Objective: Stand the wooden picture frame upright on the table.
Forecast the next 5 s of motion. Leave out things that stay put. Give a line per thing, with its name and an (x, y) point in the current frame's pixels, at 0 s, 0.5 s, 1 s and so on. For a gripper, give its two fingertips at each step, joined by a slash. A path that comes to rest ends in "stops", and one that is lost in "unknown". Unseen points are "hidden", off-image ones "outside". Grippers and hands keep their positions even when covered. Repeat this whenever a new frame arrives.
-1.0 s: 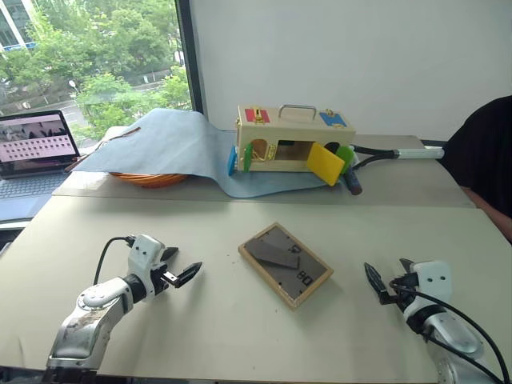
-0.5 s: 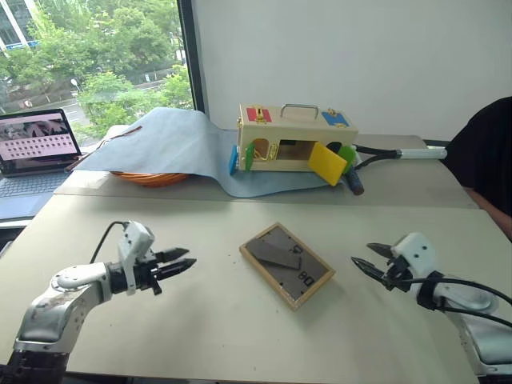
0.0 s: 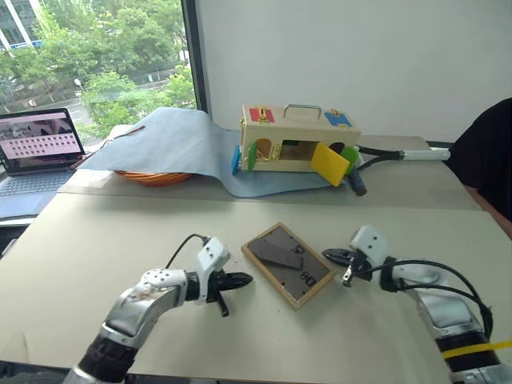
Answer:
wooden picture frame: (287, 265) (257, 271) (258, 275) (268, 276) (257, 293) (244, 266) (255, 254) (258, 250) (253, 238) (260, 240) (265, 240)
left gripper: (250, 279)/(254, 278) (232, 275)/(234, 273) (196, 290)/(198, 289) (249, 291)/(252, 288) (254, 312)/(258, 310) (237, 286)/(240, 285) (242, 277)/(245, 276) (242, 271)/(246, 270) (237, 258)/(240, 257) (240, 260)/(244, 258) (233, 265)/(237, 263)
right gripper: (322, 254)/(326, 253) (286, 279)/(290, 278) (316, 265)/(319, 264) (298, 274)/(298, 272) (283, 281)/(285, 280) (309, 242)/(313, 241) (256, 251)/(265, 227) (263, 282)/(267, 244) (304, 235)/(315, 200) (281, 234)/(281, 205) (282, 231)/(279, 217)

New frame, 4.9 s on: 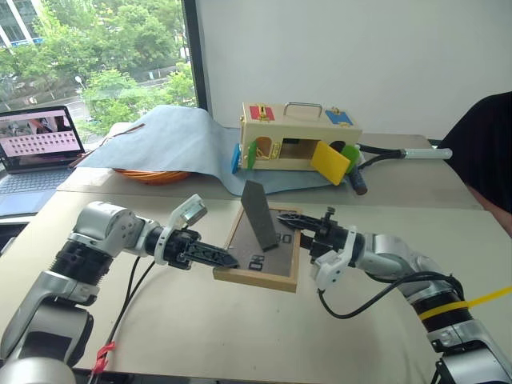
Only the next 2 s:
wooden picture frame: (261, 246) (280, 218) (295, 201) (285, 215) (286, 219)
left gripper: (235, 268)/(239, 265) (223, 252)/(228, 258) (215, 241)/(221, 253) (216, 247)/(226, 263) (217, 247)/(229, 266)
right gripper: (281, 232)/(277, 217) (284, 227)/(286, 220) (287, 227)/(292, 225) (274, 243)/(281, 241) (284, 249)/(299, 242)

